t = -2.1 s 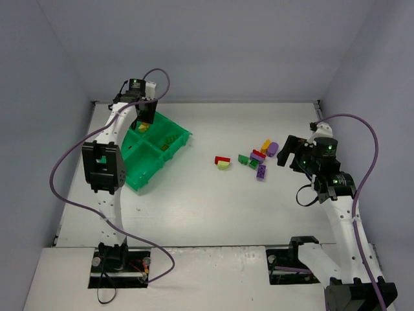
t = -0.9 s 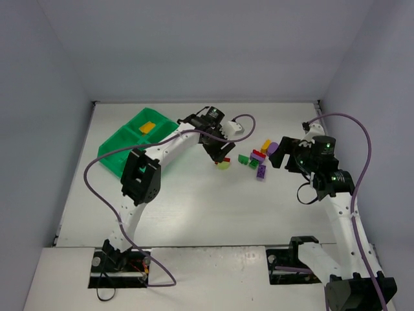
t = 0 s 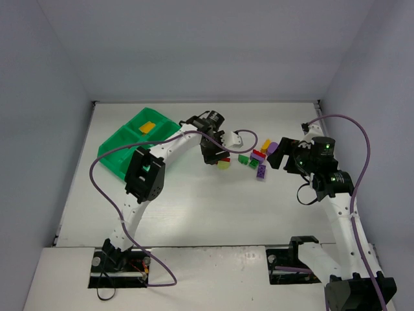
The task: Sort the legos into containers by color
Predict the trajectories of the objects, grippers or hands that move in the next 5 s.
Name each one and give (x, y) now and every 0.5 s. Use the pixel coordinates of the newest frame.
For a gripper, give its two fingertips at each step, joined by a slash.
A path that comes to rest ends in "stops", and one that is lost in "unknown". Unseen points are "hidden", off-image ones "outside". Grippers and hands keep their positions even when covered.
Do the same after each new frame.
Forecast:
long red lego brick: (223, 160) (223, 160) (227, 162) (231, 164) (231, 164) (231, 164) (229, 162) (223, 157) (229, 156) (235, 154) (238, 153)
robot's left gripper: (210, 153)/(213, 164) (212, 156)/(213, 167) (218, 159)/(218, 161) (216, 169)/(217, 171) (222, 149)/(230, 155) (225, 159)/(233, 166) (225, 159)/(230, 165) (216, 153)/(223, 156) (231, 153)/(238, 157) stops
robot's right gripper: (268, 158)/(287, 161) (268, 158)/(287, 161) (267, 159)/(286, 162) (266, 158)/(284, 161) (266, 158)/(284, 161) (266, 158)/(284, 161) (266, 158)/(284, 161) (261, 156)/(278, 159) (242, 145)/(257, 151) (239, 139)/(254, 146) (238, 143)/(250, 149)

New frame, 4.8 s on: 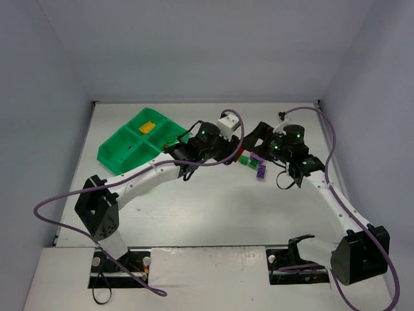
rounded lime lego brick: hidden hidden hidden (243, 149) (239, 150) (235, 153) (233, 155) (232, 156) (232, 157) (231, 159) (223, 159)
robot's left gripper: (231, 150)/(238, 155) (231, 150)/(238, 154) (232, 149)/(239, 153) (215, 142)/(229, 150) (210, 138)/(216, 147) (227, 141)/(228, 153) (235, 145)/(235, 156) (237, 150)/(237, 157) (236, 153)/(236, 157) (234, 154)/(234, 157) (224, 148)/(223, 152)
robot's right gripper: (238, 142)/(251, 148) (237, 144)/(248, 149) (238, 145)/(242, 147) (243, 146)/(248, 148) (244, 147)/(247, 145) (241, 148)/(243, 144) (238, 150)/(239, 146) (238, 151)/(239, 146) (238, 151)/(239, 147) (238, 154)/(239, 150) (240, 156)/(241, 151)

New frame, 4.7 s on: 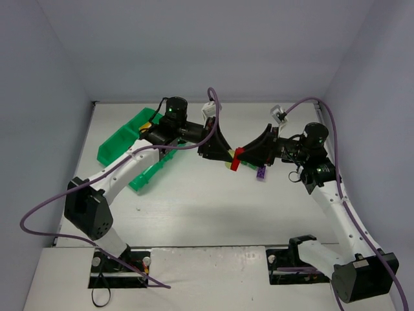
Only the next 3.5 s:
rounded lime lego brick: (230, 159) (218, 159) (207, 159) (194, 157) (179, 153) (168, 150) (160, 149) (154, 148)
robot's left gripper: (233, 154)/(232, 158) (223, 148)/(223, 152) (211, 153)/(212, 157) (195, 153)/(198, 156) (179, 149)/(183, 152) (164, 145)/(170, 147) (155, 144)/(161, 145) (149, 142)/(155, 144)

